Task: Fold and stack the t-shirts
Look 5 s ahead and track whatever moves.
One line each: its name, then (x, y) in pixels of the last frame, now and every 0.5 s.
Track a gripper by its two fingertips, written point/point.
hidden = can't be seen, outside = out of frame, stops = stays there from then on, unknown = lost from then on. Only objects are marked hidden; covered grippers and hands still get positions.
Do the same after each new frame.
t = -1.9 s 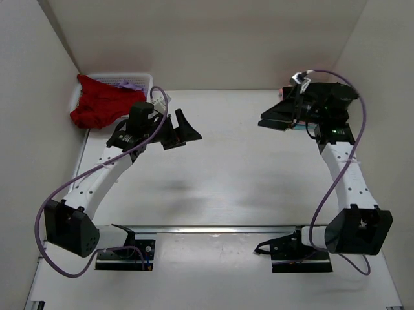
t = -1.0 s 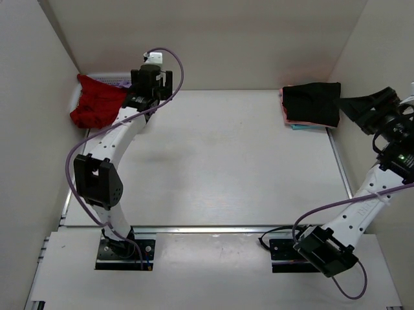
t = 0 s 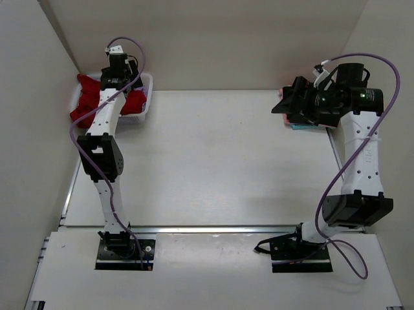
red t-shirt: (103, 102) (103, 102) (103, 102) (103, 102) (107, 100) (182, 70) (197, 158) (195, 167) (195, 167) (206, 146) (214, 131)
robot's left gripper: (119, 87)/(136, 83) (118, 103)/(136, 100) (119, 104)/(134, 99) (130, 104)/(130, 104) (115, 74)/(116, 73) (172, 37)/(172, 37) (170, 120)/(183, 115) (170, 155)/(177, 152) (167, 185)/(176, 181) (171, 164)/(171, 164) (135, 116)/(135, 116)
robot's right gripper: (273, 111)/(290, 121) (260, 126)/(270, 136) (261, 124)/(272, 132) (269, 134)/(271, 136) (277, 125)/(279, 126) (286, 122)/(288, 122) (261, 130)/(274, 131) (228, 159)/(239, 158) (223, 177)/(235, 174) (233, 160)/(234, 160) (290, 124)/(292, 124)

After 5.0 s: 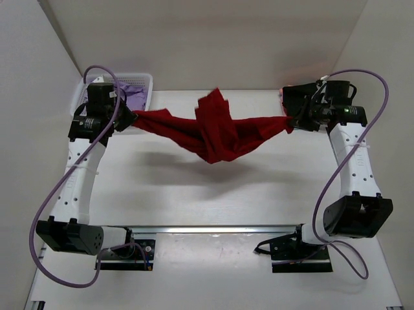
red t-shirt: (214, 131) (202, 160) (198, 161) (196, 161) (193, 147) (211, 116) (215, 130) (210, 121) (203, 116) (197, 139) (196, 140)
robot's left gripper: (135, 116)/(135, 116) (147, 142)/(147, 142) (148, 148)/(148, 148) (151, 155)/(151, 155) (149, 141)/(149, 141) (125, 85)/(125, 85) (125, 92)/(125, 92) (155, 89)/(155, 89) (154, 109)/(154, 109) (164, 160)/(164, 160) (159, 158)/(164, 153)
robot's right gripper: (290, 124)/(292, 124) (284, 125)/(296, 129) (219, 167)/(228, 164) (211, 192)/(218, 190) (217, 164)/(218, 164) (303, 93)/(305, 94) (325, 97)/(327, 97) (278, 108)/(279, 108) (281, 99)/(283, 99) (268, 149)/(279, 153) (248, 154)/(258, 157)

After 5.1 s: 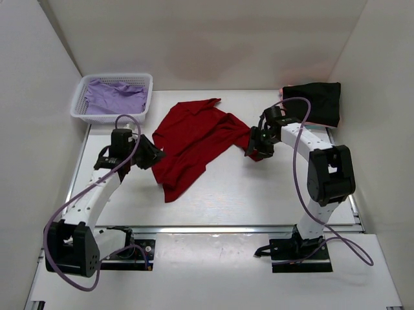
red t-shirt: (196, 140) (196, 140) (196, 140) (196, 140) (198, 138) (214, 114) (228, 116) (225, 99) (210, 104) (220, 118) (197, 128)
robot's left gripper: (160, 159)/(165, 154) (161, 190)/(166, 187) (160, 193)/(165, 191) (161, 198)/(168, 195) (172, 195)/(172, 195) (148, 68)/(148, 68) (147, 62)/(147, 62) (145, 50)/(145, 50) (140, 48)/(140, 48) (138, 58)/(138, 58) (138, 63)/(138, 63)
robot's right gripper: (246, 155)/(256, 158) (244, 154)/(253, 158) (251, 150)/(252, 151) (252, 149)/(253, 150) (252, 150)/(253, 150) (282, 103)/(283, 104) (290, 101)/(292, 102) (277, 88)/(278, 89) (295, 122)/(297, 123) (302, 109)/(304, 109) (283, 171)/(285, 170)

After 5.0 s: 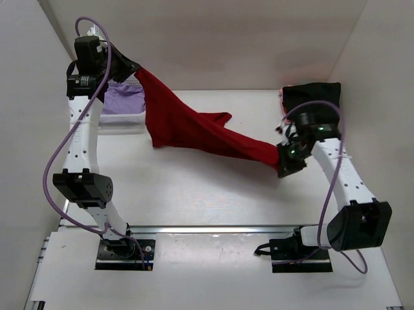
red t-shirt: (195, 129) (213, 146) (210, 149) (210, 145) (213, 127) (220, 133) (220, 114) (214, 120) (216, 122) (221, 110) (226, 141)
robot's left gripper: (139, 65)/(139, 65) (142, 77)/(142, 77) (145, 90)/(145, 90) (145, 92)/(145, 92) (141, 92)/(141, 92) (131, 92)/(131, 92) (99, 77)/(99, 77) (87, 73)/(87, 73) (91, 84)/(91, 84) (108, 71)/(108, 71) (94, 87)/(94, 87)
robot's right gripper: (280, 176)/(282, 175) (280, 187)/(293, 188) (270, 178)/(285, 180) (270, 168)/(272, 168) (285, 107)/(286, 106) (308, 102)/(310, 102) (350, 94)/(352, 94) (347, 88)/(350, 88) (336, 77)/(338, 77) (331, 85)/(333, 85) (352, 96)/(354, 96)

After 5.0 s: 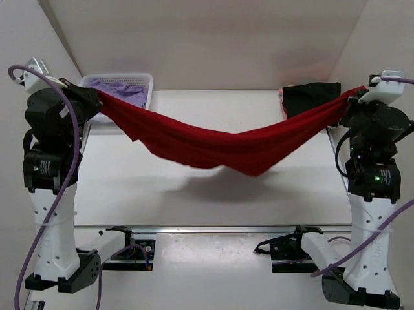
red t-shirt: (226, 141) (210, 153) (196, 152) (197, 150) (197, 150) (197, 150) (197, 147) (211, 99) (219, 107) (217, 114) (199, 95)
robot's left gripper: (94, 87)/(94, 87) (132, 107)/(132, 107) (132, 106)/(132, 106) (134, 118)/(134, 118) (137, 118)/(137, 118) (137, 121)/(137, 121) (140, 94)/(140, 94) (114, 32)/(114, 32) (105, 54)/(105, 54) (129, 66)/(129, 66) (96, 50)/(96, 50)
robot's right gripper: (352, 96)/(354, 96) (288, 90)/(303, 91) (262, 123)/(265, 123) (220, 165)/(227, 164) (221, 173)/(229, 172) (226, 174)/(227, 173) (243, 114)/(244, 114) (312, 37)/(314, 37) (318, 84)/(320, 84) (298, 69)/(300, 69) (315, 55)/(317, 55)

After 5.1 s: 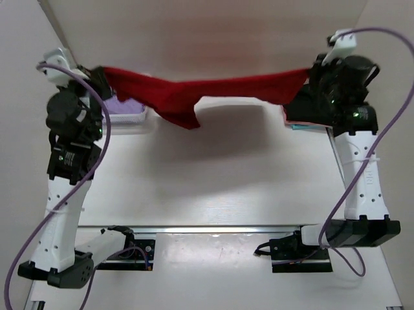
red t-shirt: (197, 92) (216, 122) (222, 115) (218, 118) (215, 130) (218, 130) (212, 92) (211, 120) (212, 147) stops
robot's left gripper: (101, 65)/(101, 65) (120, 134)/(120, 134) (145, 96)/(145, 96) (114, 87)/(114, 87) (110, 79)/(110, 79) (144, 83)/(144, 83) (113, 28)/(113, 28) (140, 144)/(140, 144) (139, 169)/(139, 169) (142, 161)/(142, 161) (144, 144)/(144, 144)
robot's right gripper: (310, 69)/(312, 69) (299, 146)/(300, 146) (293, 98)/(294, 98) (307, 97)/(308, 97) (316, 82)/(317, 82) (286, 95)/(287, 95) (312, 41)/(314, 41) (287, 144)/(288, 144) (282, 170)/(283, 171) (287, 178)/(288, 179) (285, 163)/(286, 164)

